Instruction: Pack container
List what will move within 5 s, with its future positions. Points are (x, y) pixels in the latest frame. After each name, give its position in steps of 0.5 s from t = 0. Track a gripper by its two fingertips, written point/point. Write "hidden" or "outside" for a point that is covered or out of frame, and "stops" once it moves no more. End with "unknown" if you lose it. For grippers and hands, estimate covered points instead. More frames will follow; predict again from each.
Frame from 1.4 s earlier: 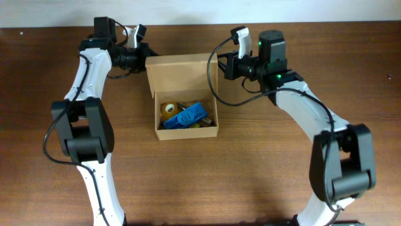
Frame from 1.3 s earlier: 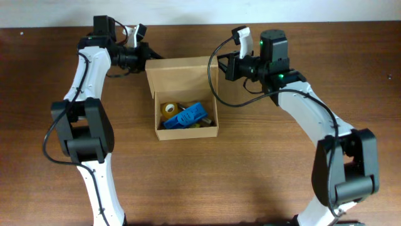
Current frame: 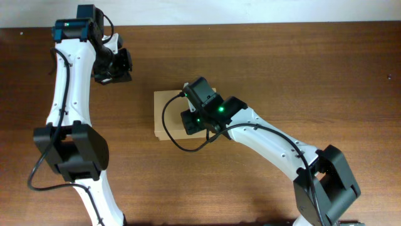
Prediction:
robot's left gripper: (131, 79)/(131, 79) (127, 80)/(127, 80) (98, 84)/(133, 73) (74, 114)/(119, 113) (90, 189)/(134, 198) (96, 197)/(139, 208) (87, 195)/(132, 203) (87, 157)/(129, 162) (105, 162)/(139, 168) (101, 167)/(135, 170) (101, 167)/(135, 170)
robot's right gripper: (189, 120)/(189, 120) (186, 121)/(189, 119) (169, 103)/(198, 89) (231, 135)/(264, 108) (275, 187)/(307, 159) stops

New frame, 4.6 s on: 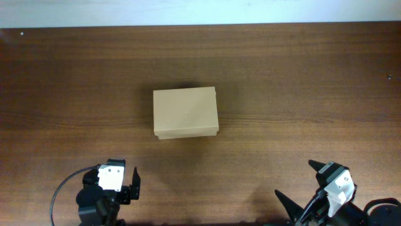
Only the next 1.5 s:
robot's right gripper: (276, 190)/(307, 162) (277, 185)/(311, 159) (285, 158)/(320, 155) (278, 166)/(309, 165)

